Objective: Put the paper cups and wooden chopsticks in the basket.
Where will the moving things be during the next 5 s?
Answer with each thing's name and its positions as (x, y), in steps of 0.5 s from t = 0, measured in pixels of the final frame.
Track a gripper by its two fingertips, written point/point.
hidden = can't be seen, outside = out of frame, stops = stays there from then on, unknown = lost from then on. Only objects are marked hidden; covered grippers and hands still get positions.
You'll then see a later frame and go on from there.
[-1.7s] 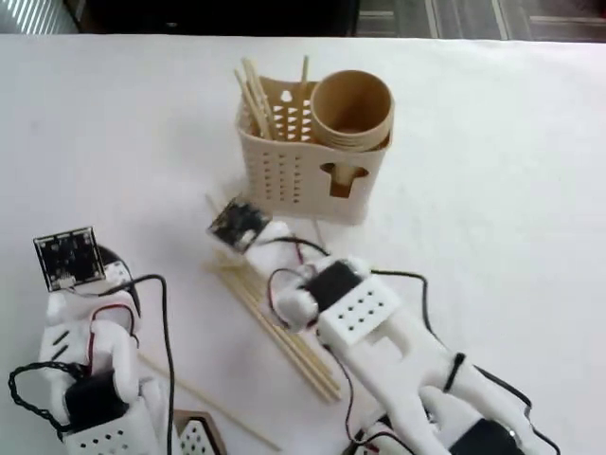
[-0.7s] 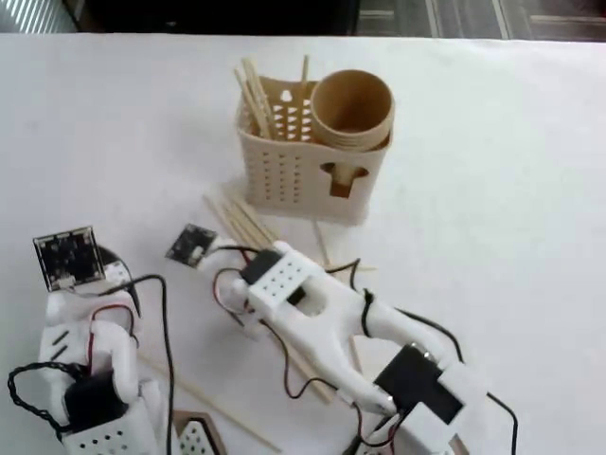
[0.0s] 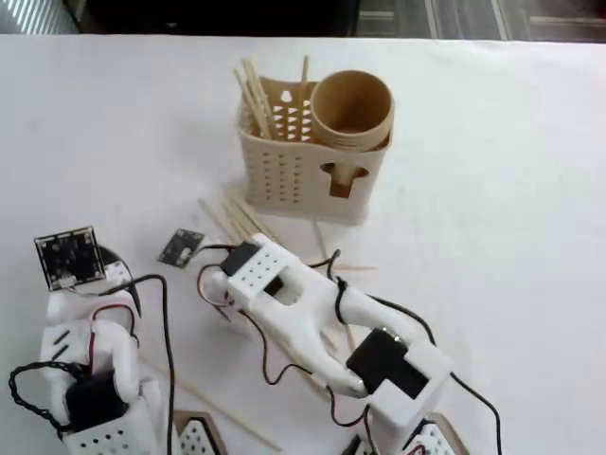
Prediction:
wooden chopstick: (258, 263) (258, 263) (258, 263) (258, 263) (258, 263) (258, 263) (258, 263) (258, 263) (259, 268) (266, 291) (267, 286)
wooden chopstick: (290, 268) (289, 268) (288, 268) (288, 268) (288, 268) (288, 268) (288, 268) (288, 268) (284, 272) (270, 288) (270, 281)
wooden chopstick: (273, 262) (273, 262) (273, 262) (273, 262) (273, 262) (273, 262) (273, 262) (273, 262) (273, 267) (275, 289) (275, 286)
wooden chopstick: (279, 258) (279, 258) (279, 258) (279, 258) (279, 258) (279, 258) (279, 258) (279, 258) (279, 263) (276, 284) (276, 282)
pair of wooden chopsticks: (275, 334) (277, 335) (279, 336) (279, 337) (280, 338) (282, 344) stops
right gripper: (248, 322)/(269, 298) (249, 326)/(270, 302) (250, 330)/(271, 306) (249, 331)/(271, 306) (249, 329)/(271, 304) (248, 323)/(273, 294) (247, 308)/(275, 274) (249, 299)/(280, 263) (251, 301)/(279, 269) (256, 297)/(265, 283) (258, 291)/(266, 278)

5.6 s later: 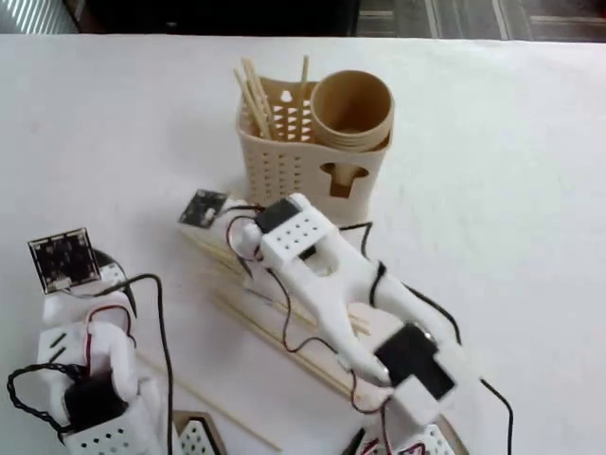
wooden chopstick: (270, 281) (266, 247) (261, 214) (246, 167) (236, 107) (249, 54) (256, 50) (264, 86) (270, 109) (273, 114) (273, 114)
wooden chopstick: (270, 273) (258, 244) (246, 215) (222, 168) (213, 105) (234, 52) (244, 57) (255, 89) (266, 137) (276, 194) (287, 239)
wooden chopstick: (275, 282) (271, 256) (267, 229) (256, 189) (256, 177) (234, 219) (199, 234) stops
wooden chopstick: (276, 280) (271, 248) (265, 216) (252, 173) (268, 180) (309, 292) (310, 347) stops
right gripper: (259, 282)/(267, 272) (258, 254)/(266, 244) (256, 226)/(265, 215) (243, 182)/(253, 172) (233, 120)/(244, 111) (237, 58)/(251, 49) (245, 63)/(259, 55) (258, 98)/(276, 87) (264, 143)/(285, 128) (265, 194)/(288, 178) (268, 252)/(292, 228)

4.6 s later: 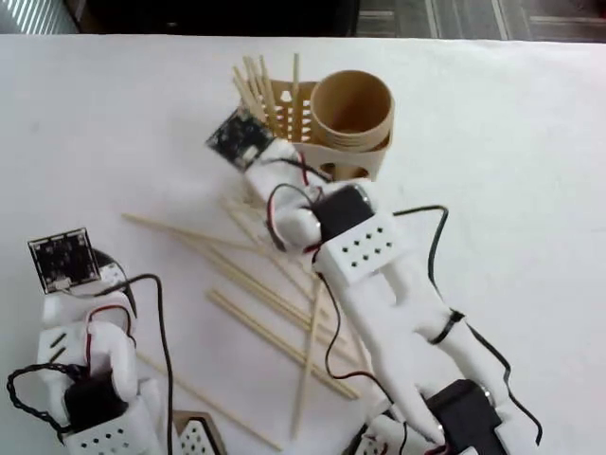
wooden chopstick: (289, 223) (286, 245) (284, 266) (277, 275) (271, 283) (265, 285) (265, 291) (264, 293) (263, 289) (262, 293) (262, 303)
left gripper: (82, 251)/(92, 249) (82, 251)/(92, 249) (82, 251)/(92, 249) (82, 251)/(92, 249) (82, 251)/(92, 249) (82, 251)/(92, 249) (82, 251)/(92, 249) (82, 251)/(92, 249) (73, 252)/(83, 250) (61, 254)/(70, 251) (58, 255)/(67, 252)
right gripper: (269, 222)/(292, 201) (268, 263)/(292, 238) (266, 301)/(291, 273) (255, 300)/(278, 274) (244, 299)/(265, 275) (237, 283)/(258, 261) (238, 298)/(258, 275) (239, 302)/(256, 281) (237, 286)/(254, 266) (234, 274)/(255, 251) (233, 277)/(254, 252)

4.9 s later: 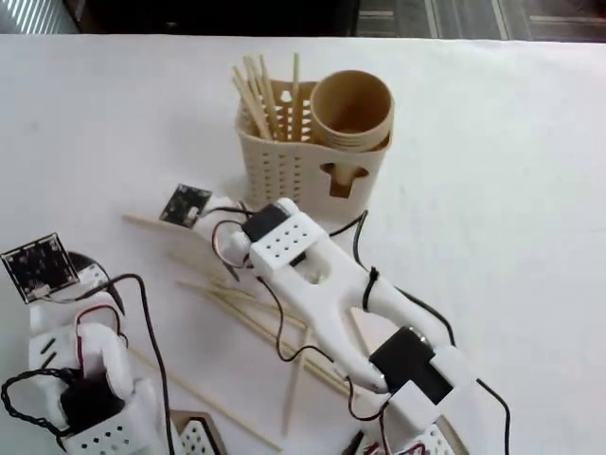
wooden chopstick: (262, 303) (262, 303) (262, 303) (262, 303) (262, 303) (262, 303) (262, 303) (261, 302) (259, 294) (256, 273) (250, 244)
wooden chopstick: (199, 234) (197, 243) (195, 252) (182, 225) (190, 178) (229, 223) (258, 286) (258, 289) (255, 283) (251, 271) (242, 243)
right gripper: (233, 277)/(256, 250) (232, 277)/(249, 256) (231, 277)/(243, 261) (226, 249)/(235, 238) (245, 217)/(261, 201) (276, 258)/(298, 235) (274, 314)/(297, 286) (245, 318)/(264, 292) (242, 303)/(255, 284) (239, 278)/(247, 266) (239, 249)/(248, 239)

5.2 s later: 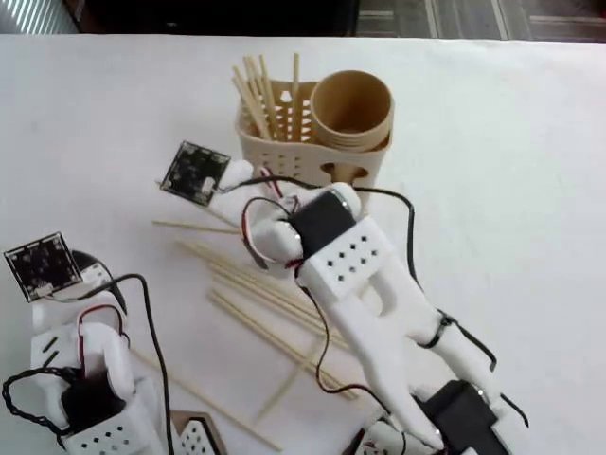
wooden chopstick: (246, 232) (263, 261) (265, 265) (263, 267) (241, 210) (208, 95) (270, 57) (277, 112) stops
wooden chopstick: (237, 227) (260, 264) (265, 267) (263, 269) (241, 210) (206, 97) (270, 57) (275, 112) stops
left gripper: (62, 253)/(71, 250) (62, 253)/(71, 250) (62, 253)/(71, 250) (62, 253)/(71, 250) (62, 253)/(71, 250) (62, 253)/(71, 250) (62, 253)/(71, 250) (62, 253)/(71, 250) (79, 245)/(88, 244) (124, 239)/(136, 244) (178, 253)/(199, 270)
right gripper: (241, 237)/(250, 227) (252, 273)/(273, 248) (254, 277)/(271, 254) (252, 271)/(260, 259) (237, 213)/(244, 204) (216, 116)/(227, 106) (261, 49)/(275, 45) (273, 68)/(305, 59) (347, 180)/(378, 169) (408, 225)/(438, 221) (439, 237)/(468, 239)

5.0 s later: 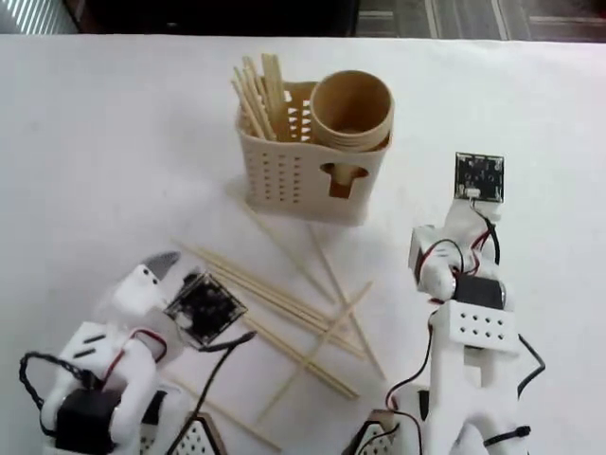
wooden chopstick: (313, 352) (313, 352) (313, 352) (313, 352) (313, 352) (309, 350) (299, 345) stops
pair of wooden chopsticks: (282, 344) (282, 344) (282, 344) (282, 344) (281, 344) (266, 338) (232, 327) (206, 291) (226, 170) (247, 73) (284, 49)
left gripper: (178, 253)/(199, 270) (220, 270)/(214, 308) (259, 305)/(244, 345) (274, 310)/(259, 351) (280, 322)/(269, 355) (265, 330)/(261, 347) (222, 320)/(221, 333) (193, 287)/(193, 297) (209, 174)/(215, 182) (235, 59)/(251, 67) (277, 49)/(292, 52)
right gripper: (439, 237)/(468, 239) (453, 239)/(481, 242) (470, 237)/(498, 242) stops

